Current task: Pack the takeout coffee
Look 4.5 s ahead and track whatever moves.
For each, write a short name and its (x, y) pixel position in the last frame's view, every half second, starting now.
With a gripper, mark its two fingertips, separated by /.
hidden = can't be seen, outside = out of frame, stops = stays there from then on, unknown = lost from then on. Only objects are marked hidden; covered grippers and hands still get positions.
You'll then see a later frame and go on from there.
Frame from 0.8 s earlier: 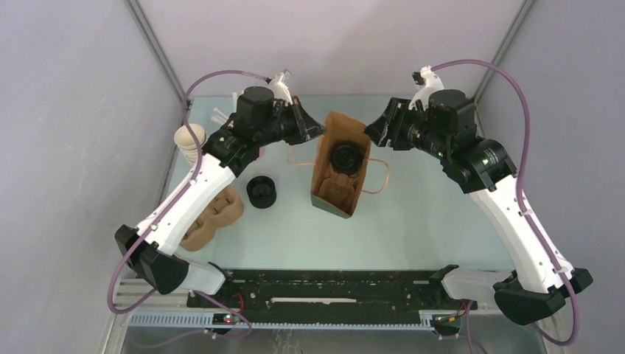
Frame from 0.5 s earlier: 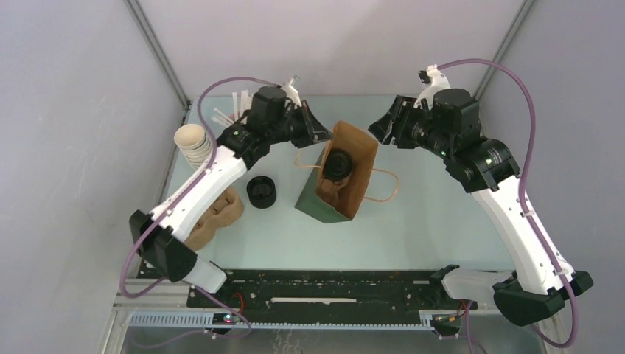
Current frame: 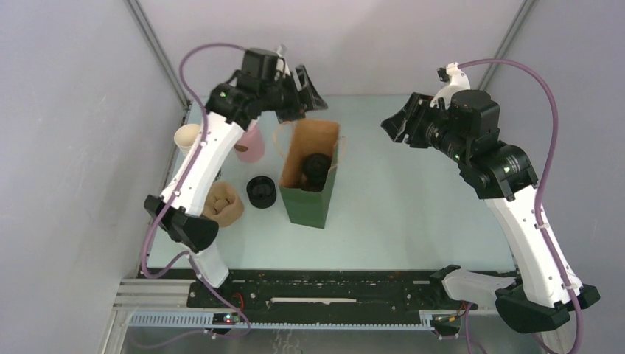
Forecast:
white wrapped straw: hidden (244, 119) (244, 119) (244, 119) (244, 119) (243, 115) (234, 81) (278, 126) (292, 191) (292, 191)
robot's left gripper: (306, 115)/(325, 106) (224, 108)/(245, 96) (237, 117)/(256, 112) (252, 126)/(263, 124) (253, 118)/(253, 118) (237, 103)/(237, 103) (212, 74)/(212, 74) (260, 117)/(260, 117) (250, 134)/(277, 130) (125, 151)/(145, 161)
robot's right gripper: (385, 122)/(402, 124) (393, 127)/(410, 128) (401, 123)/(420, 124) (400, 123)/(419, 125) (400, 124)/(419, 126) (399, 123)/(417, 125) (399, 129)/(418, 130) (421, 136)/(440, 138) (436, 150)/(465, 152) (462, 166)/(491, 160)

